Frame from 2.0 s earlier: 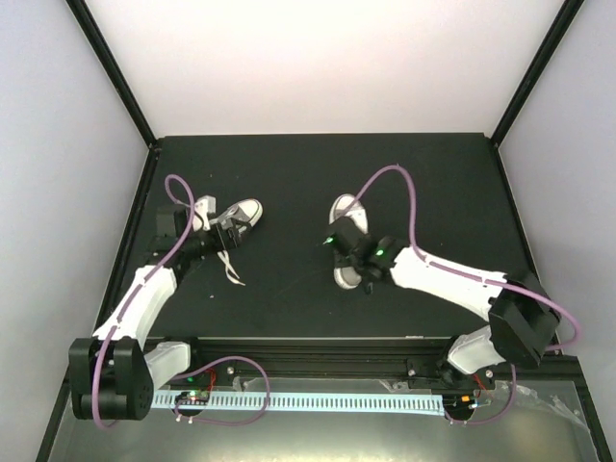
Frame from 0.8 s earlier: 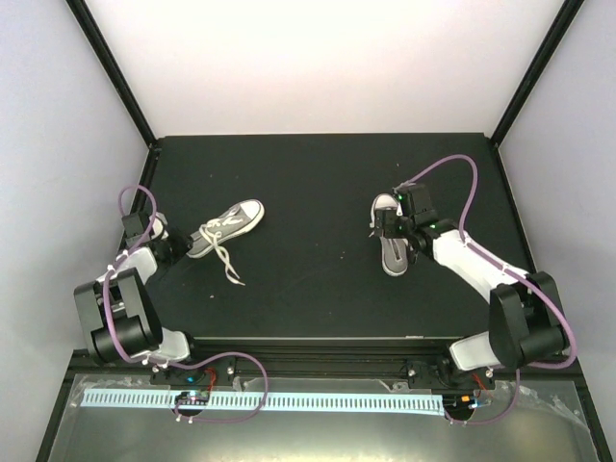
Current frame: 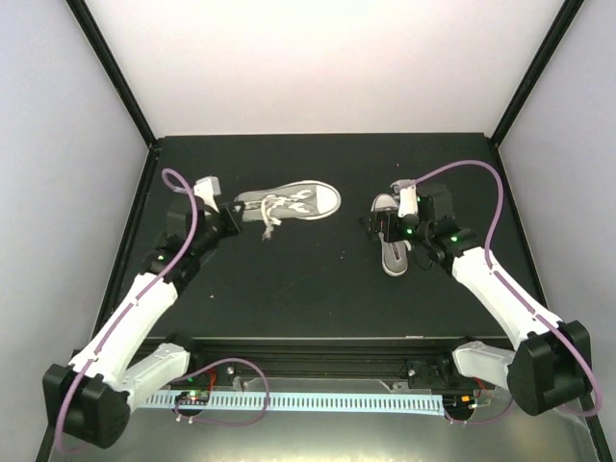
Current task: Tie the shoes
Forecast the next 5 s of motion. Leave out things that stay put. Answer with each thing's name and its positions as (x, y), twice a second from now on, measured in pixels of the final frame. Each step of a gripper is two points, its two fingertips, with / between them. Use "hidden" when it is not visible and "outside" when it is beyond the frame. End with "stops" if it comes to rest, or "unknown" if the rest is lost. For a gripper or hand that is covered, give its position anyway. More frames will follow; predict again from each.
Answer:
grey sneaker with white laces: (289, 202) (290, 223) (292, 244) (291, 258) (290, 261) stops
left gripper: (244, 204)/(245, 209) (257, 230)/(259, 235) (270, 256)/(273, 262) (278, 273)/(281, 280) (277, 273)/(277, 281) (281, 278)/(281, 286) (283, 269)/(283, 276) (285, 259)/(285, 264) (284, 261)/(284, 265) (290, 265)/(290, 269) (300, 262)/(300, 266)
right gripper: (362, 218)/(362, 226) (345, 231)/(345, 239) (328, 243)/(329, 253) (311, 247)/(312, 258) (293, 237)/(294, 245) (293, 234)/(294, 240) (303, 270)/(305, 276) (313, 306)/(316, 313) (317, 302)/(320, 311) (323, 281)/(325, 287) (324, 258)/(325, 262)

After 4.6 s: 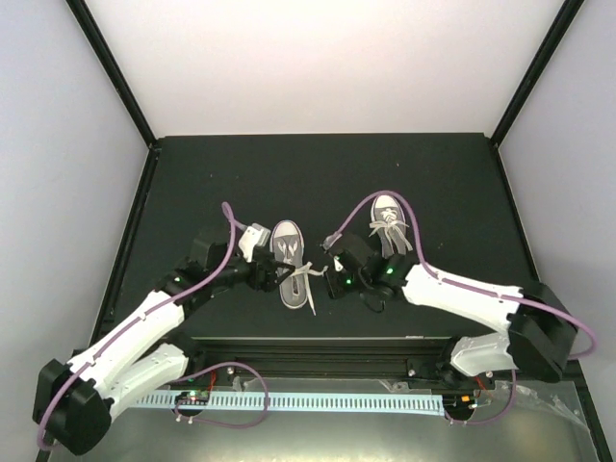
grey sneaker with white laces: (290, 264) (290, 264) (291, 264) (290, 264) (290, 264) (293, 275) (297, 290) (297, 295) (296, 298) stops
left gripper: (295, 267)/(295, 270) (301, 261)/(302, 265) (305, 255)/(306, 260) (287, 251)/(288, 254) (269, 247)/(270, 250) (272, 257)/(273, 261) (276, 270)/(276, 274) (275, 271)/(275, 274) (274, 268)/(274, 272) stops
right gripper: (325, 270)/(326, 275) (324, 255)/(324, 259) (321, 240)/(321, 244) (305, 245)/(306, 251) (287, 253)/(290, 262) (293, 276)/(297, 285) (303, 293)/(306, 301) (309, 302)/(313, 310) (314, 309)/(318, 317) (320, 317)/(324, 324) (319, 322)/(323, 331)

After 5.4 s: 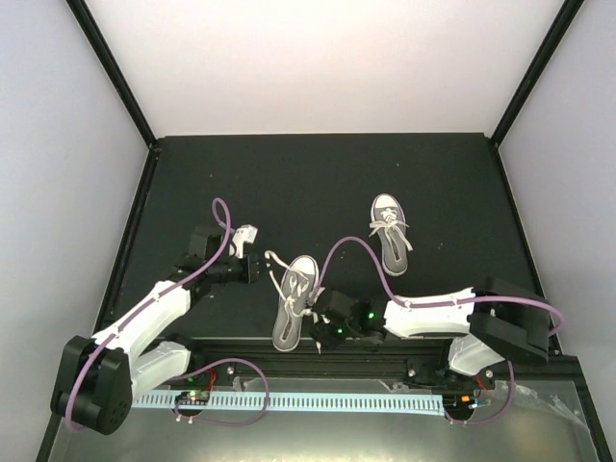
left gripper: (270, 264)/(270, 268) (270, 266)/(270, 270) (277, 267)/(277, 271) (295, 269)/(295, 273) (305, 271)/(304, 275) (307, 273)/(306, 277) (308, 273)/(307, 277) (309, 273)/(309, 277) (312, 276)/(311, 280) (316, 281)/(315, 284) (318, 284)/(316, 287)
right gripper: (310, 322)/(314, 334) (305, 324)/(310, 333) (312, 304)/(315, 308) (326, 258)/(327, 262) (331, 236)/(331, 240) (327, 236)/(327, 240) stops

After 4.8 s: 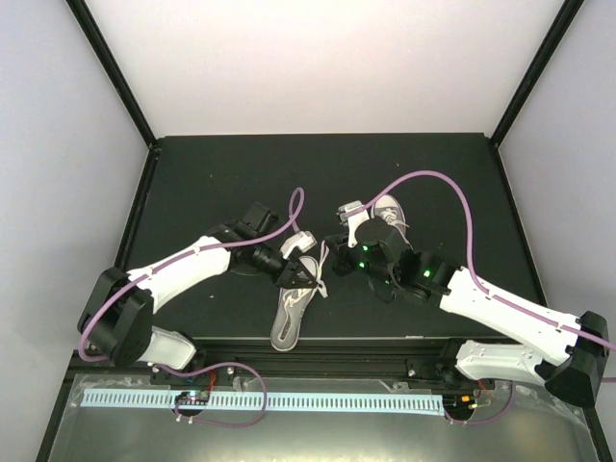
left gripper: (319, 283)/(317, 287) (317, 284)/(315, 288) (315, 284)/(313, 288) (312, 283)/(310, 288) (296, 263)/(295, 268) (275, 242)/(274, 247) (253, 221)/(254, 226) (246, 213)/(247, 218) (258, 221)/(259, 226) (280, 240)/(281, 245) (306, 275)/(306, 279)
right gripper: (324, 239)/(324, 243) (325, 239)/(325, 243) (330, 244)/(330, 248) (342, 259)/(342, 262) (346, 282)/(348, 290) (335, 286)/(338, 296) (324, 291)/(328, 301) (315, 288)/(320, 298) (312, 281)/(316, 287) (313, 264)/(315, 268) (312, 229)/(313, 233)

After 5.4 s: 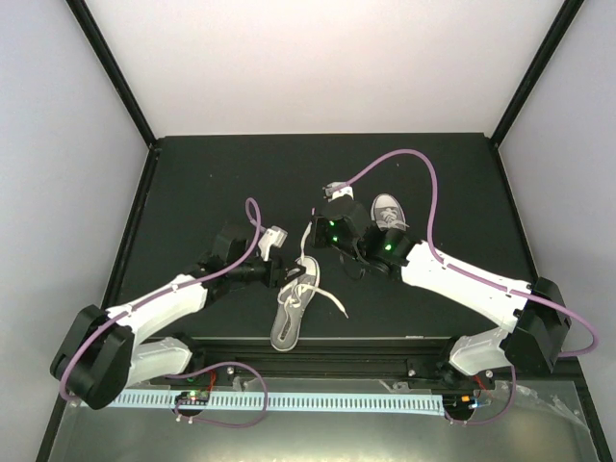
left gripper: (305, 269)/(306, 271) (303, 267)/(304, 270) (300, 265)/(301, 269) (297, 268)/(298, 272) (295, 271)/(295, 274) (295, 271)/(295, 275) (295, 271)/(295, 275) (294, 272)/(294, 276) (295, 275)/(295, 279) (300, 277)/(300, 281) (306, 279)/(305, 283)
right gripper: (311, 218)/(311, 221) (309, 220)/(310, 225) (308, 222)/(308, 228) (313, 241)/(315, 251) (337, 287)/(343, 302) (335, 304)/(342, 316) (331, 302)/(337, 315) (327, 295)/(333, 305) (341, 263)/(344, 267) (350, 228)/(351, 232) (339, 213)/(340, 217)

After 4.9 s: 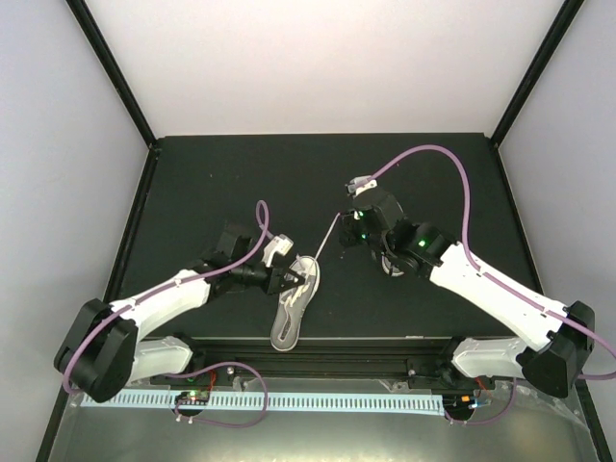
left gripper: (305, 279)/(304, 283) (309, 280)/(308, 284) (313, 283)/(312, 287) (308, 281)/(307, 285) (302, 282)/(301, 286) (294, 279)/(294, 283) (284, 276)/(284, 280) stops
right gripper: (340, 213)/(341, 217) (336, 213)/(337, 217) (330, 213)/(331, 217) (305, 214)/(306, 218) (280, 222)/(281, 226) (265, 226)/(270, 238) (295, 255)/(299, 264) (293, 269)/(295, 274) (285, 275)/(287, 280) (286, 275)/(288, 280) (295, 272)/(297, 277)

